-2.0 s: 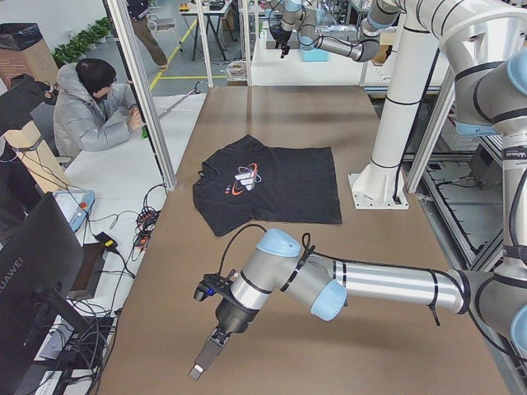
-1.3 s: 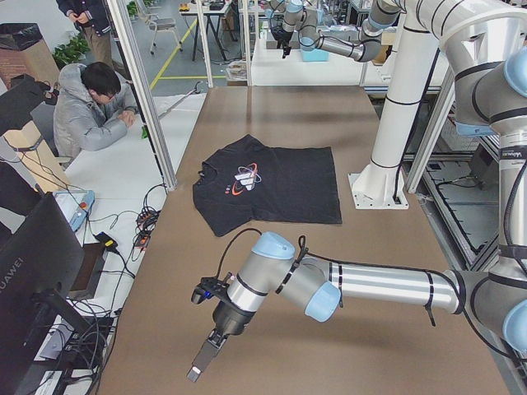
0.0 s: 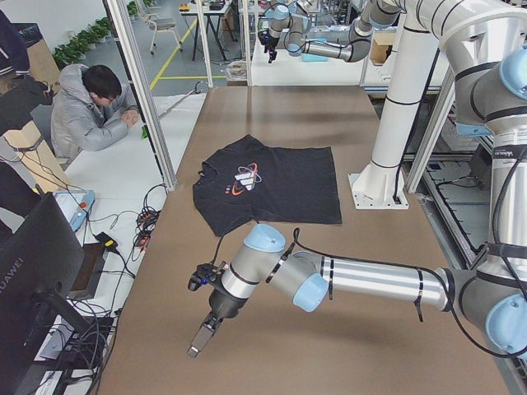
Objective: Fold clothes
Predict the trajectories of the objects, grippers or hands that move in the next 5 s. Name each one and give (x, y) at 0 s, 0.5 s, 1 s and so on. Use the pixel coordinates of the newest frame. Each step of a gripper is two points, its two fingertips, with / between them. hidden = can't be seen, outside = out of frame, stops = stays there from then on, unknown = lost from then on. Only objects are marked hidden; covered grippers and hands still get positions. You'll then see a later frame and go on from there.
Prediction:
left gripper: (190, 355)/(194, 356) (196, 309)/(200, 311) (201, 264)/(205, 265) (200, 251)/(204, 253) (198, 245)/(202, 247) (196, 239)/(201, 240) (196, 237)/(200, 239) stops
right gripper: (268, 63)/(271, 63) (259, 79)/(261, 79) (249, 96)/(251, 96) (247, 108)/(249, 109) (246, 120)/(249, 120) (246, 131)/(249, 132) stops

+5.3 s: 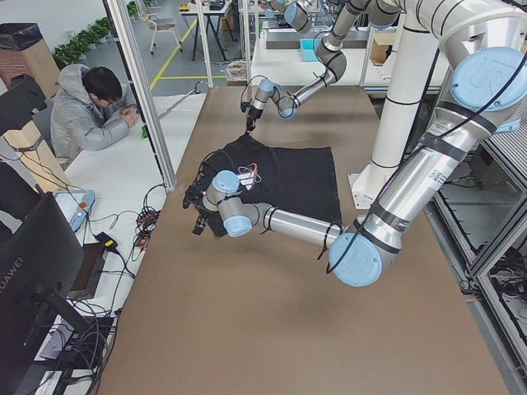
left gripper: (194, 233)/(198, 235) (195, 234)/(199, 236) (195, 235)/(199, 237) (195, 235)/(199, 236) (194, 234)/(198, 236) (199, 232)/(203, 234) (211, 230)/(215, 232) (218, 230)/(223, 233) (215, 237)/(221, 239) stops
right gripper: (246, 133)/(248, 134) (242, 135)/(244, 136) (237, 137)/(239, 138) (234, 144)/(237, 144) (232, 151)/(235, 152) (231, 154)/(235, 155) (233, 152)/(237, 153) stops

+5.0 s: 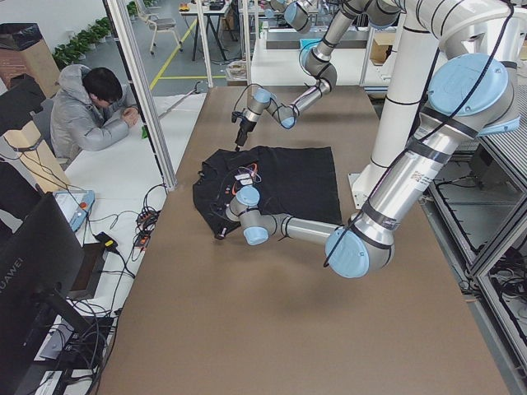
left gripper: (217, 237)/(221, 239) (218, 237)/(222, 239) (219, 237)/(223, 238) (220, 234)/(223, 235) (220, 229)/(223, 230) (229, 208)/(232, 209) (239, 186)/(242, 187) (242, 175)/(246, 176) (240, 173)/(245, 175) (239, 171)/(245, 173) (227, 175)/(232, 176)

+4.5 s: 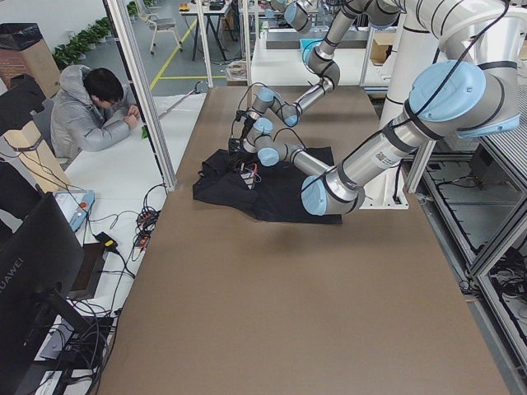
left gripper: (239, 171)/(245, 173) (225, 175)/(231, 177) (212, 179)/(217, 180) (205, 193)/(210, 194) (203, 199)/(207, 200) (203, 199)/(208, 201) (204, 199)/(208, 200) (205, 199)/(209, 200) (202, 199)/(206, 200) (199, 198)/(203, 200) (204, 194)/(208, 195)

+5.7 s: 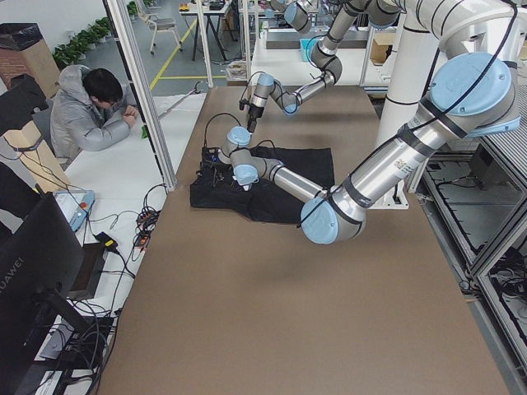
left gripper: (212, 186)/(217, 188) (235, 192)/(240, 194) (258, 198)/(264, 200) (277, 195)/(283, 196) (278, 195)/(284, 196) (280, 195)/(286, 196) (282, 195)/(287, 196) (282, 196)/(287, 197) (290, 199)/(296, 200) (302, 204)/(308, 205) (320, 219)/(326, 220)
right gripper: (247, 137)/(251, 137) (263, 132)/(267, 133) (280, 129)/(284, 129) (307, 134)/(311, 134) (313, 140)/(317, 140) (319, 145)/(323, 145) (324, 151)/(329, 151) (326, 150)/(329, 150) (325, 147)/(328, 147) stops

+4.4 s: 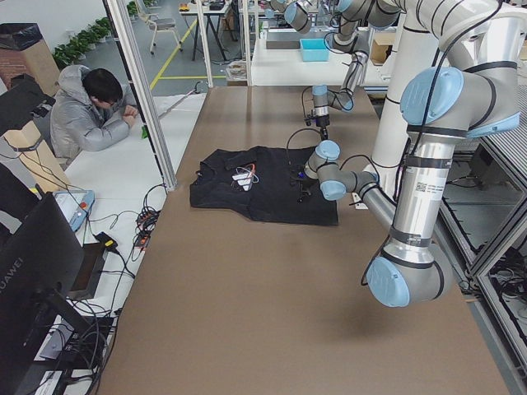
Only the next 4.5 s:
black printed T-shirt: (268, 184) (268, 184) (268, 184) (268, 183) (267, 183) (267, 182) (267, 181) (278, 175) (280, 177) (282, 180)
left gripper: (299, 202)/(305, 202) (318, 217)/(323, 218) (328, 223)/(334, 224) (336, 226)/(342, 227) (337, 220)/(341, 221) (337, 214)/(341, 215) (338, 207)/(341, 208) (342, 175)/(345, 175) (332, 177)/(335, 177) (321, 179)/(324, 180)
right gripper: (324, 144)/(327, 144) (324, 144)/(326, 144) (324, 144)/(326, 144) (324, 144)/(326, 144) (323, 143)/(326, 143) (323, 141)/(326, 141) (323, 139)/(325, 139) (330, 114)/(333, 114) (322, 114)/(325, 114) (314, 114)/(316, 114)

